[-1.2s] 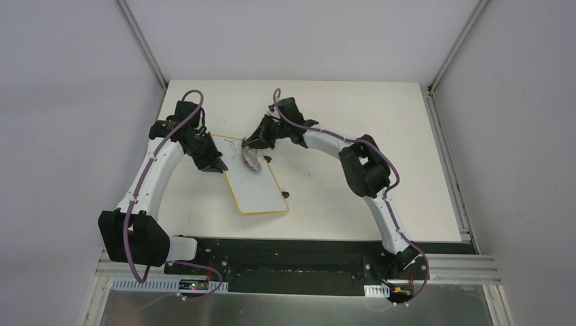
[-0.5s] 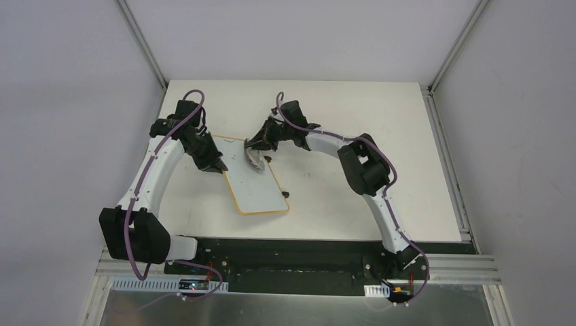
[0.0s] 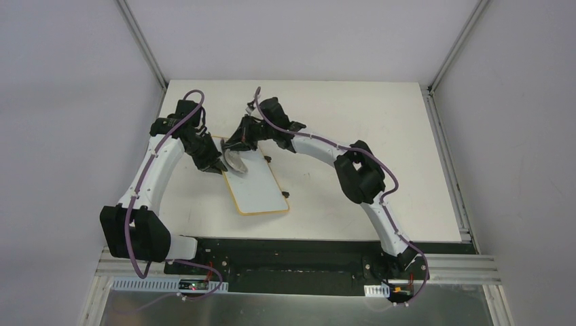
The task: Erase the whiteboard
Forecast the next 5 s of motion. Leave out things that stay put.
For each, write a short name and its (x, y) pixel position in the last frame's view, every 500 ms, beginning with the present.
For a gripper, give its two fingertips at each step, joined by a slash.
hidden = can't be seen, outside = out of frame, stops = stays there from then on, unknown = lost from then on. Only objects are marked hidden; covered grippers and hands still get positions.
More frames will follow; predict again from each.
grey cleaning pad: (233, 159) (245, 163) (239, 164) (245, 156) (232, 148) (242, 147) (237, 147) (265, 161) (264, 169) (257, 177) (255, 178)
right gripper: (222, 145)/(225, 150) (234, 150)/(237, 154) (228, 150)/(231, 155) (234, 143)/(237, 147) (221, 135)/(224, 139) (232, 134)/(234, 138) (225, 133)/(228, 137) (255, 147)/(257, 152) (251, 155)/(255, 159) (243, 162)/(247, 166) (241, 164)/(245, 167)

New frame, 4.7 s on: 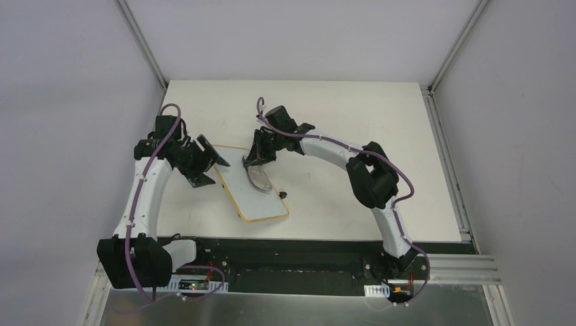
grey cleaning pad: (256, 177) (253, 181) (246, 195) (251, 214) (242, 201) (256, 210) (248, 209) (272, 196) (310, 189) (337, 193) (341, 199)
left gripper: (229, 166)/(215, 183) (228, 174)/(220, 179) (228, 175)/(220, 180) (228, 175)/(219, 179) (227, 175)/(219, 179) (227, 175)/(219, 180) (227, 175)/(219, 180) (230, 172)/(220, 182) (228, 167)/(211, 182) (225, 166)/(202, 158) (216, 168)/(190, 149)
right gripper: (243, 162)/(247, 166) (239, 166)/(242, 170) (227, 179)/(231, 183) (230, 199)/(235, 204) (224, 187)/(227, 191) (236, 197)/(240, 202) (228, 195)/(233, 200) (259, 180)/(262, 184) (299, 171)/(303, 175) (325, 172)/(341, 175) (340, 148)/(372, 160)

